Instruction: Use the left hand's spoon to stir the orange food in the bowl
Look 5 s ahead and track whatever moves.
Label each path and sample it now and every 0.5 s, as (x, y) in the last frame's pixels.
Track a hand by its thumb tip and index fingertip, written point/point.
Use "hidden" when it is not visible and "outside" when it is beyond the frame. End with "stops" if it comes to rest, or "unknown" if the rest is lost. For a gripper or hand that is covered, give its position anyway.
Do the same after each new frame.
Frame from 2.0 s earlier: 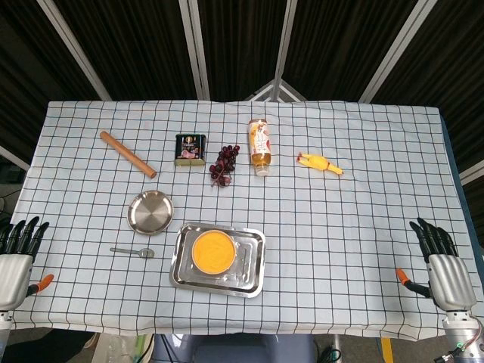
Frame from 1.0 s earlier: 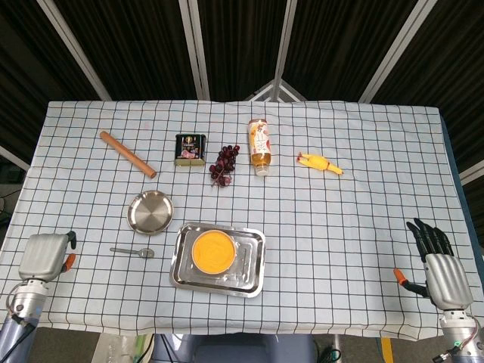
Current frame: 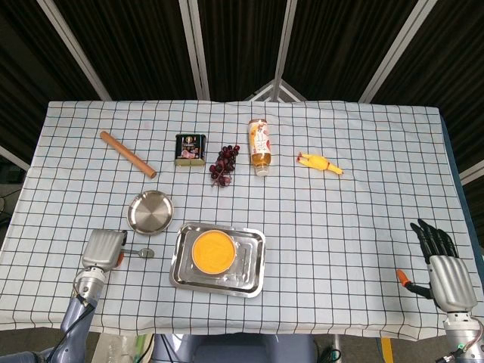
metal spoon: (134, 252) (134, 252) (134, 252) (134, 252) (137, 250) (154, 242) (181, 240) (198, 244) stops
left robot hand: (122, 253)/(123, 244) (124, 253)/(125, 246) (123, 253)/(125, 247) (124, 253)/(125, 248) (126, 249)/(128, 244) (142, 240)/(144, 234) (170, 238)/(172, 232) (189, 242)/(191, 237) stops

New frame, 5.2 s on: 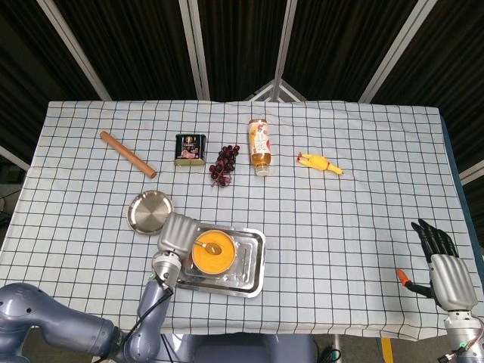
metal spoon: (202, 244) (202, 244) (202, 244) (202, 244) (201, 245) (202, 239) (204, 235) (206, 231) (207, 227) (214, 233) (216, 235)
left robot hand: (192, 243)/(194, 237) (193, 243)/(195, 238) (193, 244)/(196, 238) (193, 244)/(195, 238) (192, 243)/(194, 238) (193, 236)/(197, 231) (199, 227)/(205, 225) (201, 220)/(207, 220) (202, 214)/(208, 215) (209, 221)/(215, 222) (211, 224)/(217, 224)

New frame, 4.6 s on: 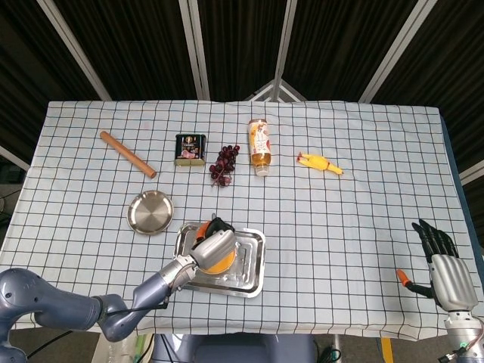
metal spoon: (215, 234) (216, 236) (208, 229) (210, 229) (219, 240) (218, 243) (216, 245) (213, 244) (216, 248) (211, 242) (210, 240)
left robot hand: (210, 222)/(216, 223) (211, 224)/(218, 224) (202, 217)/(209, 217) (204, 218)/(211, 218) (214, 229)/(221, 229) (213, 232)/(219, 232) (211, 235)/(218, 235) (207, 234)/(214, 234) (211, 239)/(218, 239) (204, 233)/(211, 232) (203, 230)/(210, 230)

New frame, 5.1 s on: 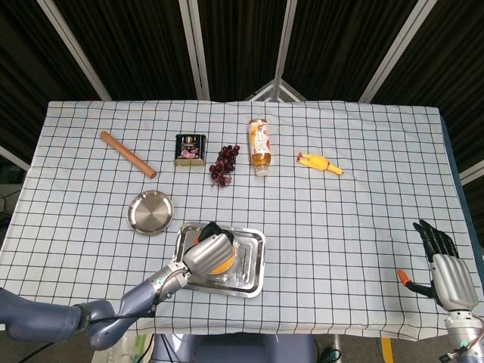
metal spoon: (212, 241) (213, 244) (204, 237) (203, 231) (206, 236) (213, 240) (213, 242) (212, 241) (209, 240) (211, 241) (203, 237)
left robot hand: (206, 231)/(213, 231) (206, 234)/(213, 234) (197, 225)/(203, 225) (194, 220)/(201, 219) (198, 226)/(205, 225) (206, 231)/(213, 231) (207, 233)/(214, 233) (205, 231)/(212, 230) (201, 230)/(208, 230) (205, 227)/(212, 229) (196, 225)/(203, 226)

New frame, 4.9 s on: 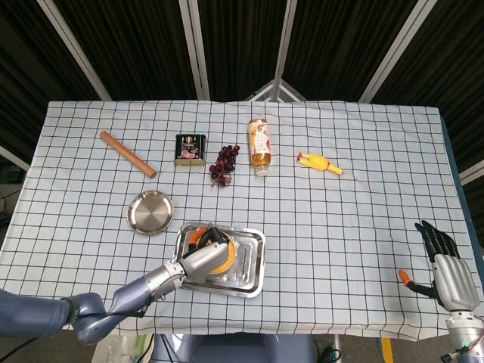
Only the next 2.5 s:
metal spoon: (210, 242) (172, 218) (135, 208) stops
left robot hand: (204, 228)/(211, 230) (163, 213)/(169, 209) (126, 206)/(130, 201) (124, 209)/(127, 203) (124, 213)/(128, 204) (102, 234)/(107, 202)

